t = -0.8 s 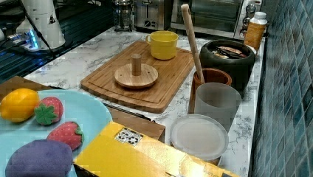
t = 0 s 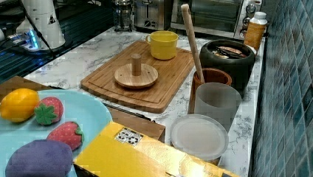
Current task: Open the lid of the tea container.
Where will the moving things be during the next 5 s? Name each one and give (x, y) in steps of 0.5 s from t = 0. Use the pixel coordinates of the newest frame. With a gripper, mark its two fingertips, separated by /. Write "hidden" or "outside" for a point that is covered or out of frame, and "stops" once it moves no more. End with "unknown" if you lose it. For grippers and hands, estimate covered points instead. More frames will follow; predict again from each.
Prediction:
round wooden lid with peg handle: (136, 74) (136, 74) (136, 74) (136, 74) (136, 74) (136, 74) (136, 74) (136, 74) (138, 75) (141, 73) (142, 69)
black robot gripper: outside outside outside (119, 43)/(149, 43) (119, 49)/(148, 50) (119, 58)/(148, 59) (119, 66)/(147, 68) (121, 71)/(149, 72) (127, 73)/(148, 73) (134, 71)/(147, 72) (136, 67)/(148, 68)

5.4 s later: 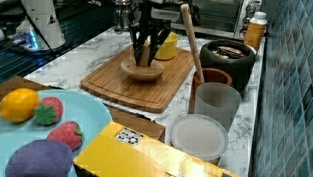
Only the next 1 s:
round wooden lid with peg handle: (143, 66) (155, 37) (162, 20)
black robot gripper: (138, 65)/(149, 66) (150, 36)/(162, 36) (158, 19)/(170, 19)

